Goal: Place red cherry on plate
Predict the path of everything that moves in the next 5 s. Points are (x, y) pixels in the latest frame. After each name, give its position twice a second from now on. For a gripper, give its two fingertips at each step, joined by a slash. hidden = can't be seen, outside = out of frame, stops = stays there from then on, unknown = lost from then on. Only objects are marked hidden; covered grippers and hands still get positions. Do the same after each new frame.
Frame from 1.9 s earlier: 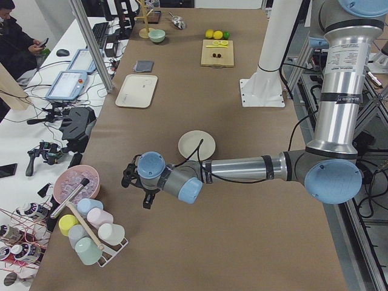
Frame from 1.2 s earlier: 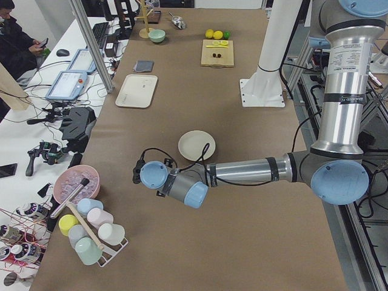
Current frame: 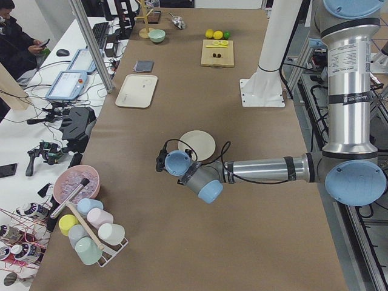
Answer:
cream round plate: (196, 145) (196, 145) (196, 145) (196, 145) (196, 145) (197, 145) (199, 143) (188, 119) (180, 99) (184, 90) (187, 83)
robot's left gripper: (186, 179)/(190, 160) (185, 168)/(191, 151) (192, 163)/(197, 147) (195, 165)/(200, 150) (195, 166)/(200, 153) (197, 162)/(198, 158) (195, 160)/(195, 159) (187, 140)/(187, 140) (177, 114)/(177, 114) (181, 99)/(181, 99) (186, 97)/(187, 97)

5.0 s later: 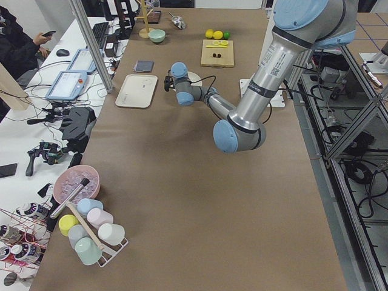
robot's left gripper: (186, 97)/(186, 97) (190, 99)/(190, 98) (191, 103)/(191, 99) (190, 106)/(192, 93) (183, 119)/(186, 104) (171, 146)/(174, 129) (156, 182)/(155, 162) (162, 214)/(162, 192) (168, 222)/(168, 199) (167, 210)/(168, 188) (167, 194)/(171, 172)
robot's right gripper: (191, 6)/(193, 2) (191, 5)/(193, 1) (191, 4)/(193, 1) (191, 4)/outside (188, 0)/outside outside outside (189, 0)/outside (196, 4)/(194, 0) (201, 9)/(201, 4) (205, 17)/(205, 11)

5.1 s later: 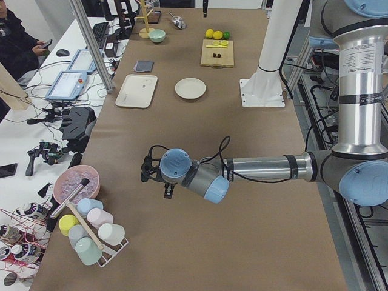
pair of dark red cherries: (216, 55) (216, 55) (216, 55) (216, 55) (216, 55) (216, 55) (216, 55) (216, 55) (216, 55) (215, 52) (212, 43)
robot's left gripper: (168, 192)/(172, 171) (170, 187)/(174, 166) (171, 187)/(175, 166) (170, 186)/(174, 165) (169, 186)/(174, 165) (172, 186)/(176, 165) (173, 184)/(177, 163) stops
robot's right gripper: (205, 18)/(206, 12) (209, 31)/(209, 24) (215, 41)/(214, 33) (217, 50)/(217, 41) (217, 55)/(216, 47) (217, 58)/(217, 51) (218, 59)/(218, 53) (218, 59)/(218, 55) (219, 58)/(218, 56) (218, 55)/(218, 54) (214, 42)/(214, 41)

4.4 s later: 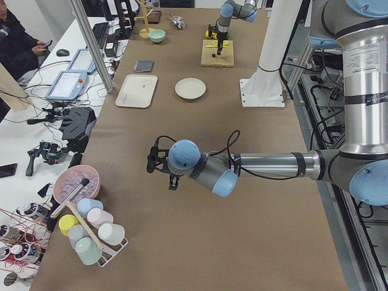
pair of dark red cherries: (216, 54) (213, 45) (209, 40) (205, 37) (201, 40) (195, 53) (191, 65) (188, 78) (188, 85) (190, 88) (191, 89)
robot's left gripper: (172, 183)/(177, 162) (172, 182)/(177, 161) (176, 184)/(180, 163) (178, 184)/(182, 162) (179, 185)/(183, 164) (182, 189)/(185, 167) (183, 191)/(185, 169) (184, 194)/(185, 172) (184, 197)/(186, 174) stops
robot's right gripper: (218, 56)/(218, 55) (215, 46)/(215, 45) (210, 30)/(210, 29) (209, 28)/(209, 26) (202, 39)/(202, 37) (196, 54)/(196, 52) (189, 69)/(190, 67) (187, 81)/(188, 80) (189, 86)/(189, 84) (191, 88)/(191, 86) (193, 87)/(192, 78)

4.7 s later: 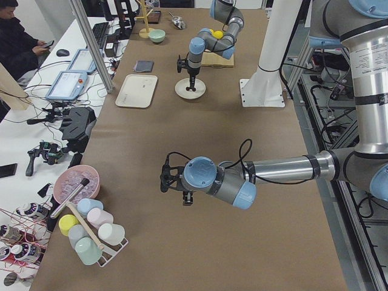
robot's left gripper: (185, 198)/(187, 175) (185, 198)/(187, 175) (188, 199)/(190, 177) (188, 198)/(191, 176) (191, 213)/(194, 191) (197, 229)/(196, 206) (196, 229)/(196, 205) (185, 222)/(187, 198) (168, 215)/(170, 192) (159, 209)/(162, 186) (158, 216)/(161, 194)
robot's right gripper: (191, 89)/(191, 85) (195, 81)/(194, 71) (191, 54)/(190, 46) (182, 32)/(181, 25) (180, 27)/(178, 20) (183, 17)/(179, 12) (184, 5)/(182, 0) (189, 2)/outside (190, 3)/outside (190, 2)/outside outside

